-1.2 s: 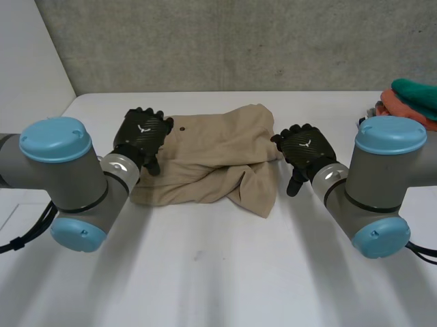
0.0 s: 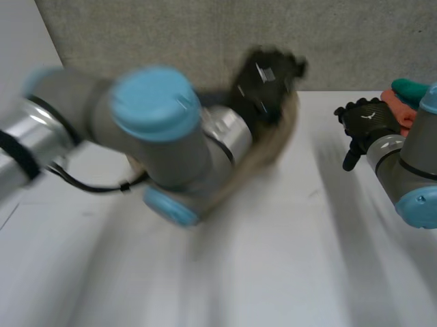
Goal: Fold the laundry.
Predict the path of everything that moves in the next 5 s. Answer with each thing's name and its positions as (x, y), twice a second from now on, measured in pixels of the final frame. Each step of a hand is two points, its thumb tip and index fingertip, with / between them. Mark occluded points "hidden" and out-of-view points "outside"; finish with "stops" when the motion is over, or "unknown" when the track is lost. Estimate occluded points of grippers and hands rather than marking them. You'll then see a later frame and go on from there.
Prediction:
tan shorts: (220, 150) (227, 199) (229, 196) (221, 141) (212, 150) (213, 190) (213, 191) (213, 192) (215, 185) (220, 159) (221, 102)
left hand: (283, 112)/(302, 67) (193, 139)/(220, 71) (137, 159)/(161, 117) (167, 116)/(185, 85) (182, 162)/(199, 116) (169, 224)/(187, 172) (140, 197)/(155, 145) (133, 165)/(147, 111) (139, 164)/(153, 110) (142, 140)/(156, 93) (132, 86)/(141, 57)
right hand: (348, 168)/(337, 112) (303, 205)/(290, 146) (234, 248)/(223, 193) (271, 130)/(265, 97) (306, 131)/(294, 103) (304, 212)/(281, 173) (295, 198)/(269, 149) (271, 154)/(255, 115) (263, 134)/(249, 110) (268, 90)/(251, 65) (291, 65)/(279, 44)

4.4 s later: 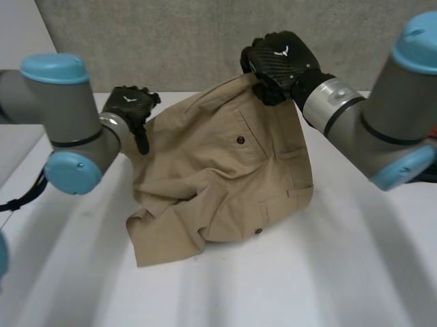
tan shorts: (220, 171) (221, 113) (225, 90) (241, 205) (236, 225) (241, 215) (244, 210) stops
left hand: (144, 151)/(159, 100) (134, 97)/(144, 64) (129, 91)/(139, 70) (142, 271)/(172, 232) (154, 221)/(184, 172) (180, 184)/(205, 151) (193, 175)/(218, 144) (198, 169)/(216, 147) (178, 177)/(188, 158) (159, 212)/(173, 186) (151, 257)/(176, 221)
right hand: (263, 95)/(246, 69) (286, 70)/(274, 48) (310, 85)/(299, 65) (339, 252)/(315, 231) (335, 261)/(310, 238) (333, 250)/(308, 225) (334, 250)/(310, 226) (336, 250)/(312, 225) (335, 250)/(310, 225) (338, 247)/(312, 222) (342, 242)/(318, 217)

